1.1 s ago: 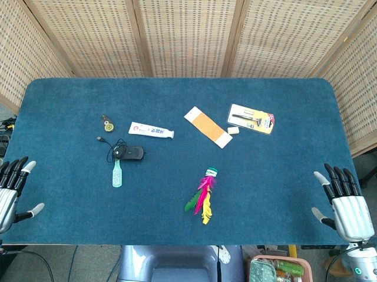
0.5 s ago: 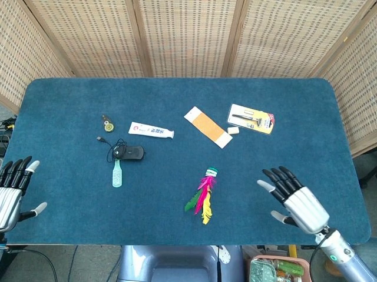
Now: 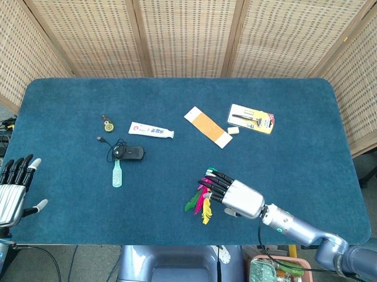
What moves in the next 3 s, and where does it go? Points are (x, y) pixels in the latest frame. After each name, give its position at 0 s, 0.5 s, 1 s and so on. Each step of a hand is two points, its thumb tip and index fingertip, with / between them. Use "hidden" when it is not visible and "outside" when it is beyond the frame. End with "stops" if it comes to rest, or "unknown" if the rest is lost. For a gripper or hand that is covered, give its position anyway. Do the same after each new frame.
colorful feather shuttlecock: (204, 194) (204, 194) (203, 194) (201, 193) (199, 177) (209, 169) (213, 167)
right robot hand: (225, 210)/(204, 196) (203, 205)/(187, 196) (199, 203)/(190, 198) (197, 200)/(192, 199) (204, 176)/(202, 173) (221, 167)/(219, 162) (235, 176)/(229, 152)

